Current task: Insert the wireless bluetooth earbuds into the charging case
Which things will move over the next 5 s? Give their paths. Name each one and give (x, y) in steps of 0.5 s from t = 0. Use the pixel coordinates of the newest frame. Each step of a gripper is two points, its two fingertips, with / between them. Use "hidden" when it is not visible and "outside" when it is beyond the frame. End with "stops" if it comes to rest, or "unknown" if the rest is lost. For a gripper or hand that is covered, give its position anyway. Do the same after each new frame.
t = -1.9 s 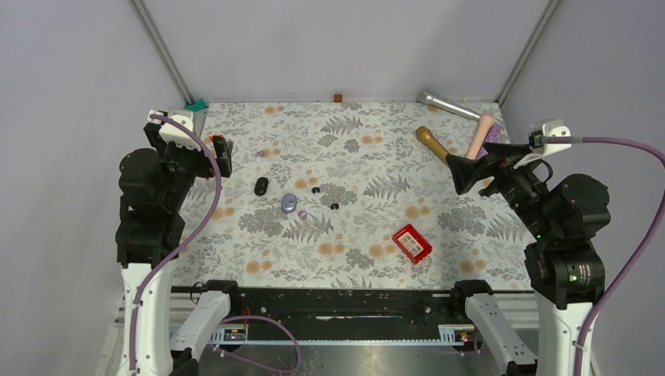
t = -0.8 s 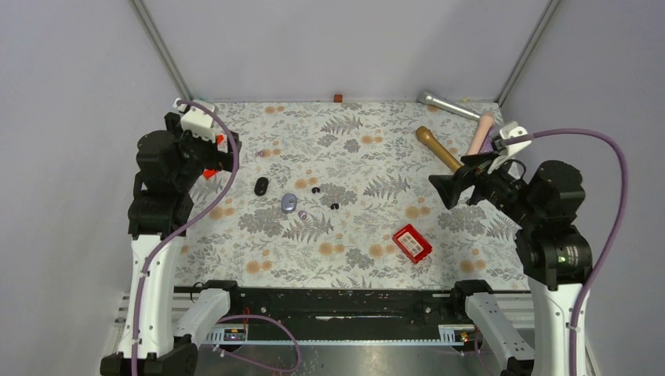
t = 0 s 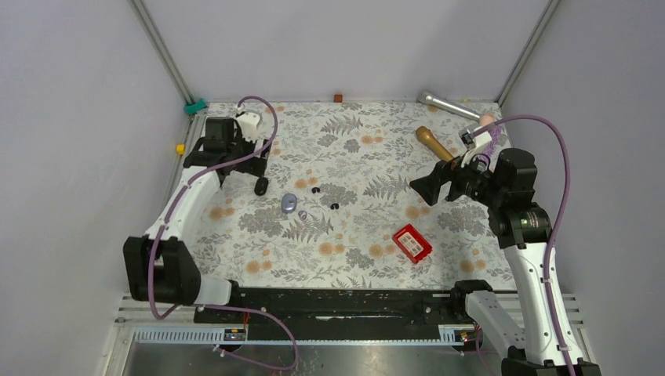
black charging case: (261, 186) (261, 186) (261, 186) (263, 184) (274, 176) (285, 168) (297, 168) (312, 211) (325, 249) (325, 249) hidden
robot's left gripper: (237, 156)/(266, 166) (244, 175)/(269, 183) (246, 185)/(271, 192) (249, 185)/(272, 191) (256, 188)/(268, 190) (264, 179)/(273, 181) (301, 162)/(310, 168) (336, 187)/(340, 204) (331, 188)/(336, 220) (320, 215)/(322, 245) (329, 235)/(323, 260)
robot's right gripper: (411, 182)/(434, 169) (411, 181)/(434, 169) (411, 181)/(435, 169) (411, 182)/(435, 169) (411, 181)/(434, 168) (409, 178)/(431, 167) (392, 165)/(408, 160) (368, 174)/(382, 171) (360, 195)/(373, 190) (379, 184)/(399, 173) (400, 171)/(422, 161)

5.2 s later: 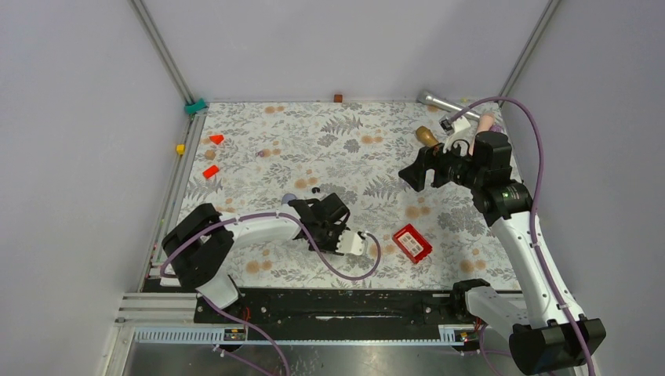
black charging case: hidden (345, 230) (356, 232) (359, 236) (359, 237) (359, 238) (358, 238) (356, 239) (360, 233) (366, 221) (370, 217)
robot's left gripper: (328, 243)/(326, 250) (343, 227)/(341, 236) (355, 231)/(354, 236) (357, 237)/(356, 240) (358, 239)/(357, 241) (359, 239)/(358, 241) (358, 239)/(357, 241) (357, 240)/(356, 242) (344, 208)/(343, 214) (273, 134)/(296, 136) (254, 149)/(279, 147)
robot's right gripper: (400, 172)/(422, 162) (404, 202)/(417, 173) (400, 244)/(396, 212) (375, 246)/(370, 220) (367, 244)/(364, 222) (365, 246)/(362, 230) (363, 246)/(360, 232) (360, 242)/(359, 234) (365, 238)/(364, 230) (372, 224)/(372, 216) (377, 221)/(378, 213)

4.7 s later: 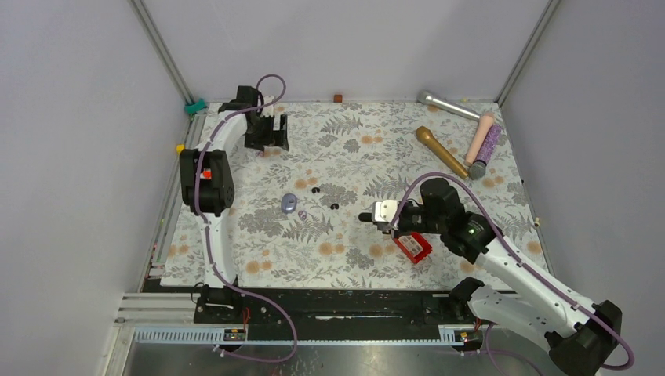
black charging case: (369, 217) (371, 217) (373, 216) (374, 216) (375, 215) (374, 217) (357, 199) (352, 184) (352, 180) stops
purple earbud: (260, 154) (260, 154) (261, 154) (283, 161) (305, 168) (323, 173) (323, 173) hidden hidden hidden hidden
robot's left gripper: (264, 149)/(288, 148) (252, 148)/(277, 146) (257, 150)/(280, 148) (267, 155)/(287, 152) (294, 162)/(313, 162) (315, 167)/(336, 170) (313, 140)/(324, 159) (325, 170)/(324, 190) (344, 181)/(341, 199) (353, 183)/(351, 194) (356, 177)/(355, 185)
robot's right gripper: (374, 221)/(374, 213) (378, 221)/(378, 213) (379, 220)/(380, 212) (379, 219)/(380, 211) (380, 219)/(381, 211) (379, 221)/(380, 213) (363, 204)/(364, 197) (353, 184)/(356, 180) (356, 178)/(357, 174) stops

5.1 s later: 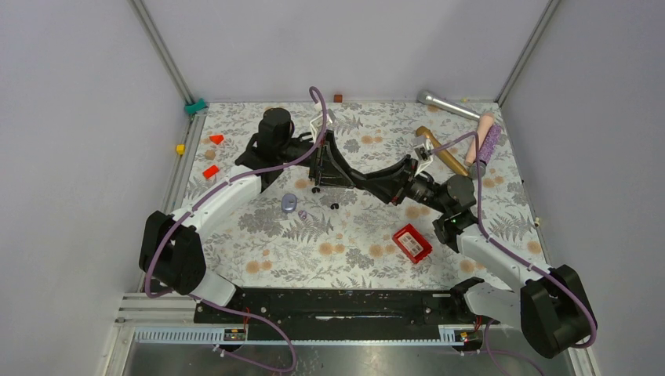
black charging case: (357, 179) (359, 175) (359, 176) (357, 185) (354, 191) (354, 196) (354, 196) stops
robot's left gripper: (356, 176)/(355, 184) (357, 174)/(355, 183) (356, 174)/(356, 178) (353, 184)/(353, 188) (351, 189)/(351, 193) stops
robot's right gripper: (361, 180)/(363, 176) (363, 176)/(365, 172) (363, 176)/(365, 172) (363, 181)/(367, 171) (360, 192)/(361, 184) (357, 201)/(357, 193) (356, 201)/(357, 195) (356, 194)/(357, 188) (355, 193)/(357, 188) (355, 193)/(356, 188) (358, 192)/(361, 182)

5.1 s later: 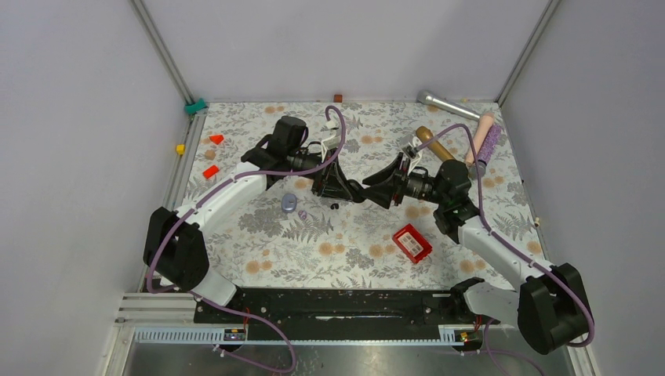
black charging case: (355, 191) (356, 191) (329, 168) (300, 185) (295, 198) (292, 200) stops
robot's left gripper: (354, 193)/(354, 198) (353, 195)/(353, 200) (326, 172)/(326, 177) (296, 189)/(296, 195) (291, 202)/(291, 208) (287, 203)/(287, 208) stops
robot's right gripper: (359, 191)/(363, 180) (365, 185)/(372, 171) (368, 147)/(381, 136) (349, 171)/(358, 169) (336, 194)/(342, 194) (335, 200)/(340, 200) (334, 202)/(339, 202) (335, 202)/(338, 202) (334, 202)/(337, 202) (333, 205)/(335, 205) (331, 210)/(332, 210)

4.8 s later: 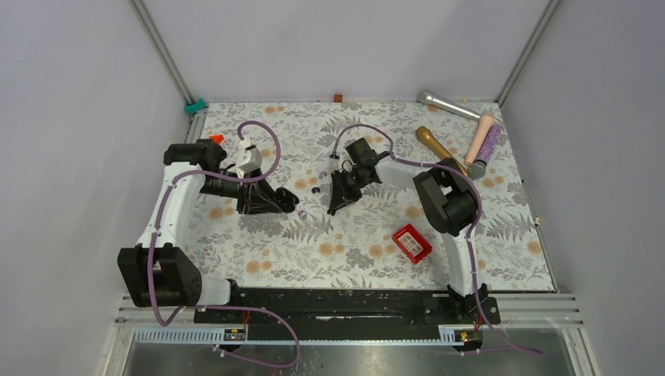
black charging case: (287, 199) (287, 197) (288, 192) (299, 180) (342, 183) (352, 189) (352, 190) (352, 191) (352, 192) stops
black earbud: (331, 212) (334, 193) (340, 161) (356, 152) (356, 175) (351, 184) hidden hidden hidden hidden hidden
robot's left gripper: (283, 202)/(282, 208) (283, 201)/(283, 208) (285, 195)/(284, 201) (296, 182)/(298, 189) (340, 186)/(341, 192) (351, 192)/(351, 197) (351, 194)/(351, 200) (352, 195)/(351, 200) (352, 195)/(351, 201) stops
robot's right gripper: (331, 209)/(333, 209) (330, 209)/(331, 208) (342, 159)/(343, 158) (359, 150)/(360, 149) (359, 174)/(360, 172) (354, 182)/(354, 180) (353, 181)/(353, 180) (351, 183)/(351, 182) (349, 185)/(350, 183) (348, 186)/(349, 184) (348, 191)/(348, 189)

